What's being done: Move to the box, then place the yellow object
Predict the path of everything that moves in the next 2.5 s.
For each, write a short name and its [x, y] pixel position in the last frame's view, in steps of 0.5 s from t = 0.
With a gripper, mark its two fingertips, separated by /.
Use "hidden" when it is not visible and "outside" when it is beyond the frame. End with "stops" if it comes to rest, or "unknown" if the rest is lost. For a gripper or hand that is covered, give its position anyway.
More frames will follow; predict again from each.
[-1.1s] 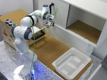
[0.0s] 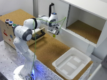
small yellow block: [54, 36] [59, 39] [64, 44] [70, 49] [73, 54] [75, 58]
gripper: [56, 34]/[54, 34] [60, 38]/[58, 37] [66, 42]/[64, 41] [71, 47]/[70, 46] [76, 54]/[75, 53] [77, 60]/[76, 58]

